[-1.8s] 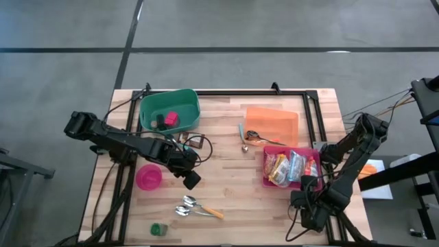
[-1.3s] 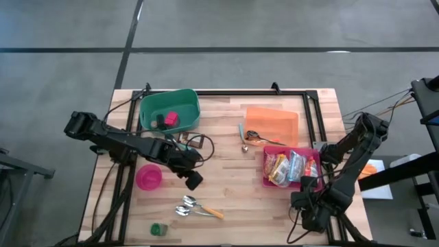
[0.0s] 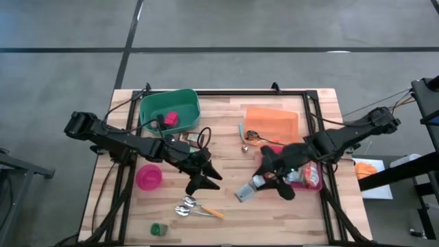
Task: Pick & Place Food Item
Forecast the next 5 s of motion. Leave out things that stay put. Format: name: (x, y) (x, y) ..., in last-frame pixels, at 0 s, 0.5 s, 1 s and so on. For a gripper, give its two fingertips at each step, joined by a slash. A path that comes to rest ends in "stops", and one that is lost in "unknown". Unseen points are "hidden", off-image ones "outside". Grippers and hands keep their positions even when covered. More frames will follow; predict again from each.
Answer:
white-capped spice jar: (250, 189) (237, 189) (227, 185) (221, 179) (221, 179) (220, 177) (219, 163) (216, 139) (215, 139) (214, 141) (214, 145)
robot's left gripper: (222, 181)/(219, 190) (223, 180)/(220, 192) (221, 186)/(216, 197) (221, 187)/(215, 198) (220, 188)/(217, 195) (220, 188)/(217, 195) (222, 171)/(220, 178) (225, 146)/(224, 155) stops
robot's right gripper: (257, 190)/(254, 180) (243, 188)/(239, 178) (234, 187)/(229, 177) (229, 180)/(224, 170) (228, 180)/(223, 170) (229, 182)/(222, 167) (228, 155)/(227, 135) (225, 145)/(228, 126) (212, 156)/(213, 136) (210, 156)/(210, 135) (208, 151)/(208, 139)

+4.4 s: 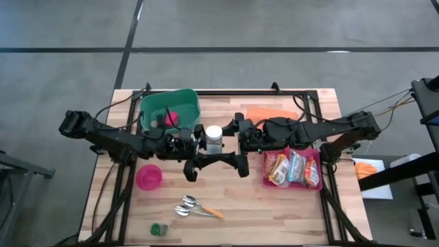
white-capped spice jar: (214, 141) (214, 144) (213, 148) (215, 151) (225, 156) (224, 162) (217, 170) stops
robot's left gripper: (224, 148)/(223, 158) (224, 147)/(223, 157) (225, 147)/(222, 164) (222, 152)/(221, 168) (203, 147)/(205, 159) (202, 143)/(206, 158) (208, 152)/(208, 171) (212, 159)/(210, 177) (214, 159)/(212, 177) (219, 163)/(218, 179) (219, 162)/(218, 178)
robot's right gripper: (211, 156)/(211, 135) (208, 150)/(208, 139) (209, 159)/(208, 147) (212, 161)/(210, 149) (222, 164)/(221, 153) (220, 169)/(220, 159) (213, 178)/(212, 168) stops

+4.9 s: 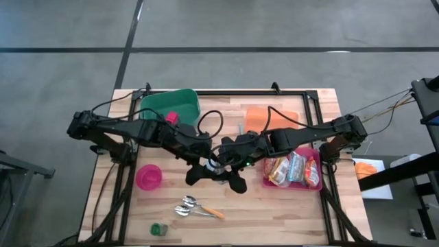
white-capped spice jar: (217, 171) (217, 171) (217, 170) (217, 170) (217, 170) (217, 170) (217, 169) (217, 171) (217, 172) (214, 169) (200, 148)
robot's left gripper: (219, 162)/(218, 178) (219, 162)/(218, 178) (219, 162)/(219, 175) (219, 163)/(219, 174) (219, 163)/(219, 174) (218, 165)/(217, 176) (216, 166)/(215, 176) (215, 166)/(212, 180) (215, 165)/(214, 173) (215, 165)/(213, 173) (197, 142)/(199, 151)

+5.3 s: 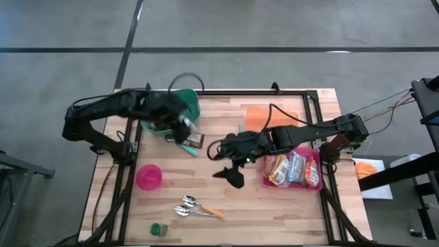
white-capped spice jar: (188, 126) (176, 110) (166, 98) (165, 103) (163, 108) (162, 111) stops
robot's left gripper: (183, 118)/(189, 126) (173, 96)/(180, 101) (163, 94)/(170, 98) (158, 104)/(165, 106) (155, 109)/(163, 111) (157, 107)/(165, 107) (156, 110)/(164, 110) (153, 113)/(168, 113) (152, 113)/(166, 114) (152, 131)/(163, 137) (165, 172)/(163, 188)
robot's right gripper: (214, 179)/(214, 162) (218, 189)/(218, 173) (220, 190)/(221, 173) stops

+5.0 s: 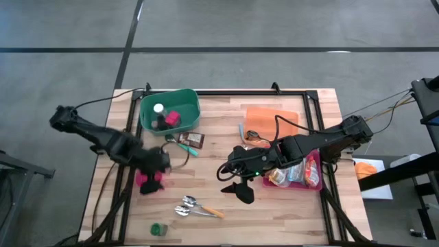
green-capped spice jar: (159, 229) (159, 229) hidden hidden hidden hidden hidden hidden hidden (157, 198) (166, 181)
robot's left gripper: (165, 172)/(163, 188) (164, 198)/(157, 217) (160, 213)/(149, 233) (162, 222)/(152, 242) (161, 220)/(151, 240) (161, 220)/(151, 239) (160, 224)/(154, 237) (160, 226)/(155, 237) (154, 218)/(149, 229) (153, 187)/(151, 199) (160, 175)/(161, 186)

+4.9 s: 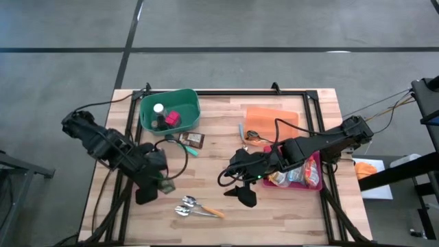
green-capped spice jar: (165, 184) (173, 169) (180, 139) hidden hidden hidden (170, 93) (169, 101) (168, 108) stops
robot's left gripper: (160, 175)/(161, 186) (168, 161)/(169, 172) (176, 133)/(179, 142) (167, 95)/(173, 101) (169, 92)/(175, 98) (164, 88)/(171, 91) (166, 88)/(173, 92) (167, 98)/(174, 102) (167, 105)/(174, 108) stops
robot's right gripper: (225, 195)/(225, 177) (225, 195)/(225, 177) (223, 193)/(224, 177) (221, 186)/(223, 170) (220, 177)/(223, 163) (218, 173)/(223, 160) (217, 170)/(223, 158) stops

